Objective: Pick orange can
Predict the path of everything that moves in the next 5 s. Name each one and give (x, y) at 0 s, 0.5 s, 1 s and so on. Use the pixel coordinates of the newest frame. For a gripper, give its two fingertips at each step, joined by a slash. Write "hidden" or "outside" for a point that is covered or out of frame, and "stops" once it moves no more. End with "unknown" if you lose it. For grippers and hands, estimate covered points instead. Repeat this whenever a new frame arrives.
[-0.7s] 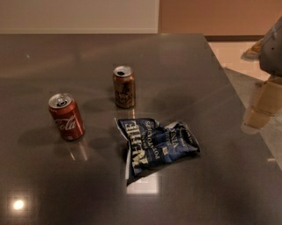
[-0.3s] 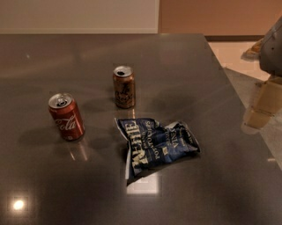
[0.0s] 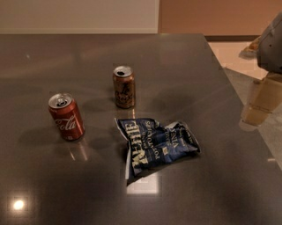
orange can: (125, 87) (125, 87) (125, 87) (125, 87) (125, 87) (125, 87) (125, 87) (125, 87) (125, 84) (126, 77) (133, 59)
robot gripper: (246, 128)/(241, 55) (219, 112)/(215, 50) (189, 103)/(185, 48) (163, 101)/(159, 49) (148, 99)/(146, 51) (138, 96)/(138, 53) (128, 94)/(131, 54) (122, 92)/(126, 65) (122, 87)/(125, 65) (124, 79)/(127, 57) (131, 62)/(134, 37)

